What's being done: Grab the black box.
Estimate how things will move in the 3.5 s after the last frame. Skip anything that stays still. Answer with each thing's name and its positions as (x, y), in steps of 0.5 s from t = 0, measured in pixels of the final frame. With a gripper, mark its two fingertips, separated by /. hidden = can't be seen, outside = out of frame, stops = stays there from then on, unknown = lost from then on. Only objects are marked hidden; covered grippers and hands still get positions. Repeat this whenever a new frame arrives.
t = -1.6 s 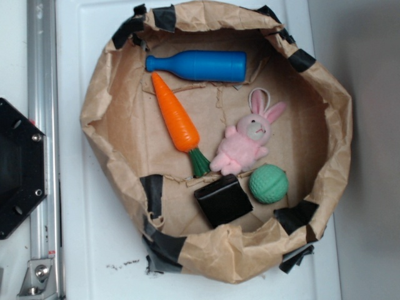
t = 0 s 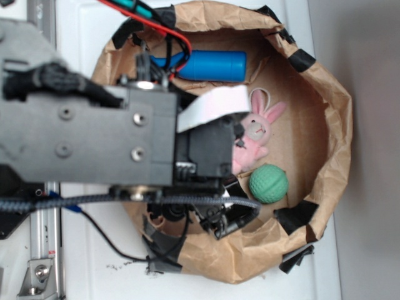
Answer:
black box: (223, 201) (223, 201) (223, 201) hidden hidden hidden hidden (195, 112)
pink plush bunny: (248, 137) (248, 137) (248, 137) (248, 137) (250, 136) (255, 134) stops
robot gripper: (184, 103)/(182, 178) (191, 110)/(189, 181) (198, 116)/(195, 183) (215, 147)/(207, 205) (232, 178)/(222, 223) (237, 180)/(231, 218) (220, 172)/(211, 211) (198, 91)/(194, 127)

